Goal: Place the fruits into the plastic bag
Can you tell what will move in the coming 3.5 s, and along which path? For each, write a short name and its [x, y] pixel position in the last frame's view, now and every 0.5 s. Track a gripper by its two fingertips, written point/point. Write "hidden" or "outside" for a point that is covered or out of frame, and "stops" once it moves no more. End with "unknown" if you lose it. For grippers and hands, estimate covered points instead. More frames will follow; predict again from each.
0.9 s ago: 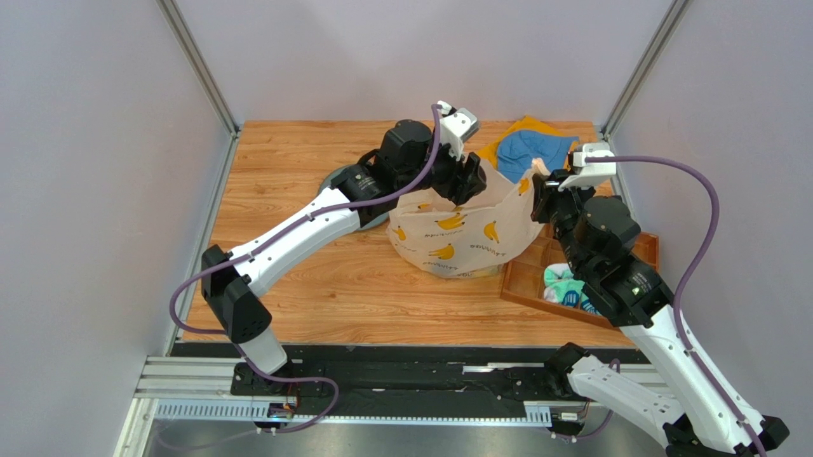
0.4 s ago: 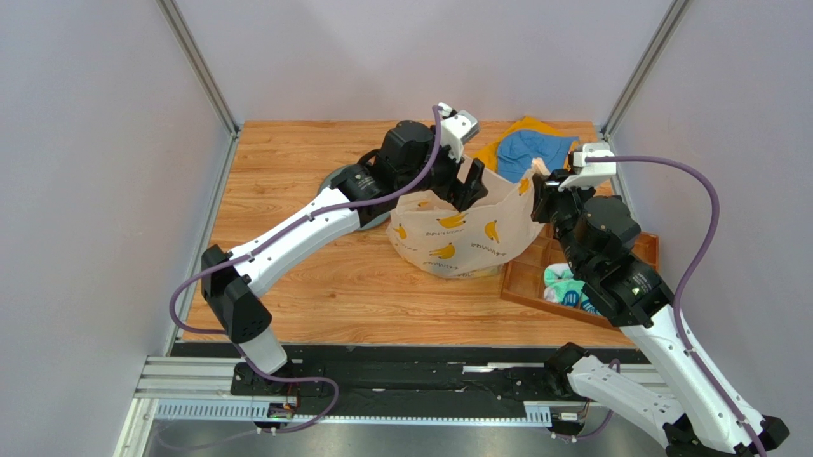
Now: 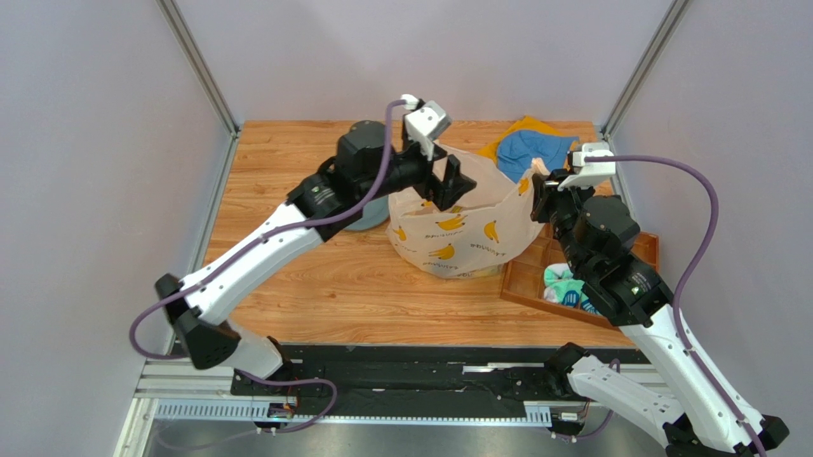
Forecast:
banana-print plastic bag: [462, 220] [461, 218] [457, 212] [437, 230] [428, 240] stops
robot's left gripper: [448, 154]/[475, 181] [391, 170]/[423, 186] [417, 191]/[417, 191] [397, 202]/[397, 202] [364, 195]/[394, 207] [305, 147]/[339, 151] [266, 166]/[303, 166] [257, 179]/[296, 178]
robot's right gripper: [536, 175]/[536, 175] [530, 175]/[530, 175] [522, 157]/[522, 157] [496, 152]/[496, 152] [476, 165]/[512, 156] [508, 133]/[546, 131] [560, 165]/[598, 176] [571, 168]/[610, 181]

